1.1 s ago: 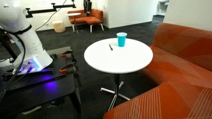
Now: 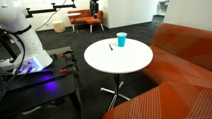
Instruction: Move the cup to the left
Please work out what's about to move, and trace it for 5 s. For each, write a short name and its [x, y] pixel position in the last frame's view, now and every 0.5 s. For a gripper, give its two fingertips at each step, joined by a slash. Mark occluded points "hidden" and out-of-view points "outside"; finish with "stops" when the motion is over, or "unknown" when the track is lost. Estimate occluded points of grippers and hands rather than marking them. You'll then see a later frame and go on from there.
gripper: [96, 18]/[93, 16] [106, 20]/[101, 18] [114, 21]/[108, 20] [119, 26]/[112, 24] [121, 29]/[114, 27] [122, 28]/[115, 27] [123, 27]/[116, 27] [122, 30]/[116, 29] [125, 34]/[118, 32] [123, 35]/[117, 33] [117, 37]/[115, 37]

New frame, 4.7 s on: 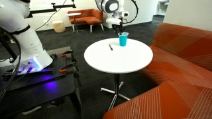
blue plastic cup: [123, 39] [121, 38] [118, 37] [116, 33] [115, 30] [112, 30] [110, 31] [112, 33] [111, 35] stops
gripper: [121, 35]/[116, 34] [116, 37]/[115, 36] [115, 35]/[115, 35] [113, 31]/[112, 31] [111, 28]/[111, 28] [108, 29]/[108, 29] [106, 29]/[106, 29] [108, 31]/[108, 31] [109, 33]/[107, 33] [111, 31]/[105, 30] [112, 22]/[105, 23]

